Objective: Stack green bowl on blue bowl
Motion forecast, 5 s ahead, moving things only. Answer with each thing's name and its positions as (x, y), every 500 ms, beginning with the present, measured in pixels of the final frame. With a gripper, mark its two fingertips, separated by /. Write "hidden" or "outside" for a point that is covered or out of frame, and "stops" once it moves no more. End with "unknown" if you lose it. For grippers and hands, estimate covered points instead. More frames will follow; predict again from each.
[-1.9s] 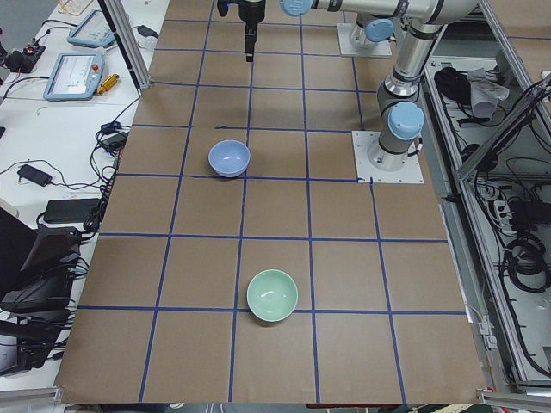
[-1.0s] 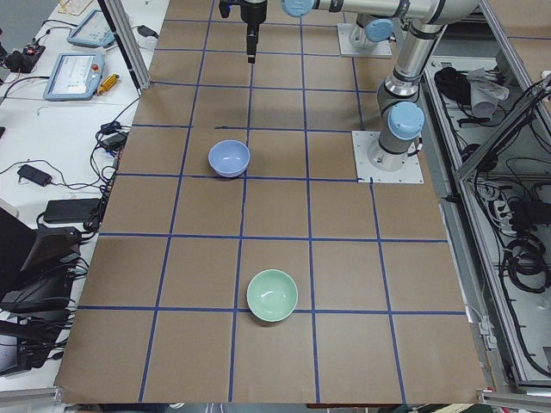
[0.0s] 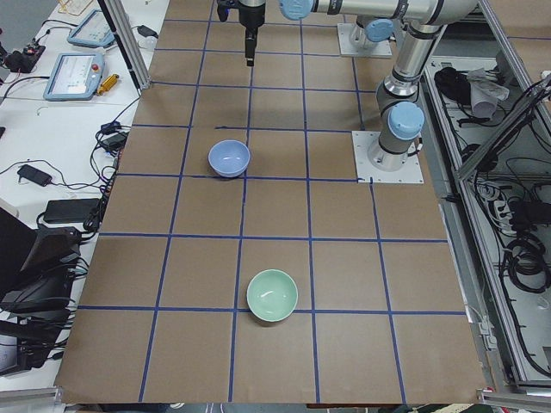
robot's left gripper: (250, 66)/(252, 49) (248, 75)/(254, 58) (251, 108)/(260, 90) (260, 155)/(273, 134) (276, 214)/(294, 194) (296, 249)/(317, 231) (294, 277)/(318, 263) (287, 291)/(314, 282) (287, 295)/(313, 287) (284, 295)/(311, 289) (286, 295)/(306, 291)

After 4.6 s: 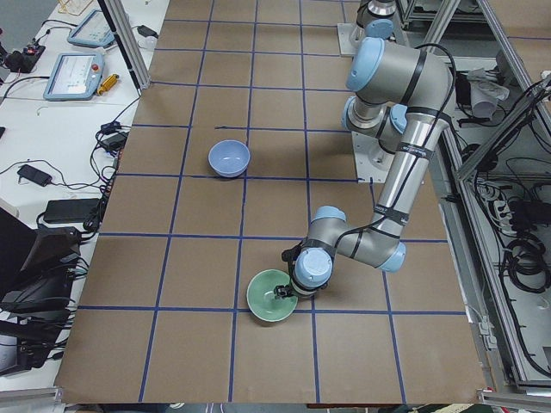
green bowl: (272, 295) (273, 296) (274, 297) (273, 297) (273, 297) (269, 291) (248, 254) (227, 216) (214, 181) (220, 152) (224, 144)
robot's left gripper: (284, 295)/(311, 289) (288, 295)/(304, 292) (294, 295)/(296, 294) (294, 294)/(295, 294) (293, 294)/(295, 294) (293, 294)/(294, 293) (278, 273)/(280, 273) (248, 220)/(249, 220) (234, 162)/(235, 163) (241, 142)/(242, 142) (246, 146)/(247, 146)

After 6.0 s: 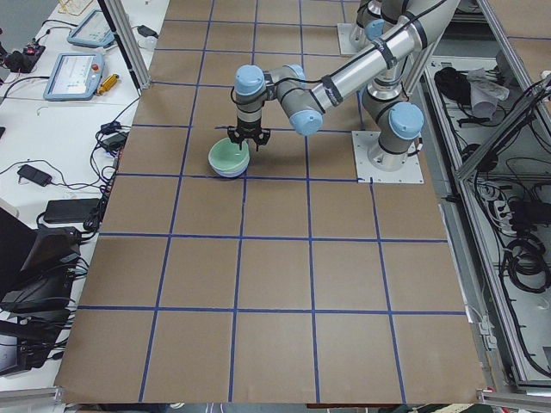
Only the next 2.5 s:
robot's left gripper: (243, 149)/(256, 149) (234, 139)/(259, 139) (231, 101)/(256, 96) (234, 74)/(255, 63) (243, 72)/(256, 58) (252, 67)/(258, 50)

